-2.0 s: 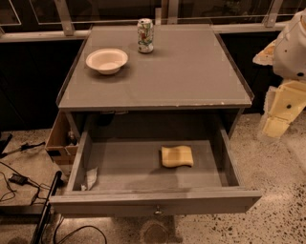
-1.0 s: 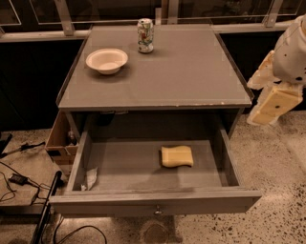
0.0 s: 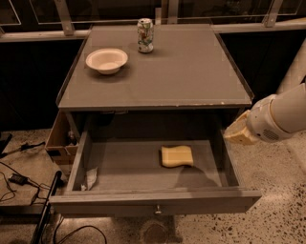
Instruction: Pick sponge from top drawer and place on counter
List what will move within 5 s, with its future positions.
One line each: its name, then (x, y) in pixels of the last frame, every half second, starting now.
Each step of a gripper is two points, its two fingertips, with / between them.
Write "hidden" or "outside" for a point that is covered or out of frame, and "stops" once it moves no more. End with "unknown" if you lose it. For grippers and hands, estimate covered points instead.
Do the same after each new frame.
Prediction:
robot gripper: (224, 138)/(224, 134) (221, 135)/(222, 131) (218, 139)/(219, 135) (202, 144)/(202, 140) (189, 146)/(190, 142) (182, 148)/(184, 144) (181, 152)/(183, 148) (178, 159)/(182, 149) (173, 169)/(181, 143) (172, 180)/(186, 135) (169, 182)/(185, 132)

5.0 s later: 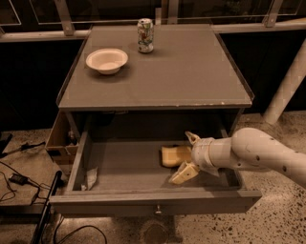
yellow sponge: (177, 156) (177, 156) (177, 156) (176, 157) (174, 161) (175, 161) (176, 161) (182, 147) (186, 132) (185, 121) (184, 101)
robot gripper: (169, 182)/(185, 132) (166, 178)/(182, 134) (164, 177)/(180, 136) (164, 177)/(179, 140) (165, 173)/(174, 148) (166, 173)/(173, 150) (168, 173)/(174, 149) (174, 160)/(179, 134) (178, 145)/(183, 119) (177, 134)/(182, 108) (175, 115)/(180, 88)

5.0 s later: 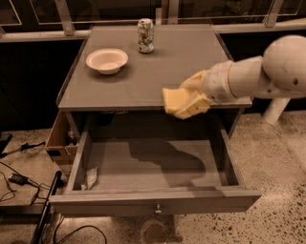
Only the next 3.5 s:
yellow sponge: (184, 101) (179, 87) (175, 80) (175, 82) stops
robot gripper: (175, 115)/(180, 88) (170, 99)/(175, 74) (166, 91)/(171, 69) (166, 92)/(171, 71) (166, 94)/(171, 74) (166, 94)/(172, 74) (166, 91)/(174, 69) (167, 98)/(181, 58)

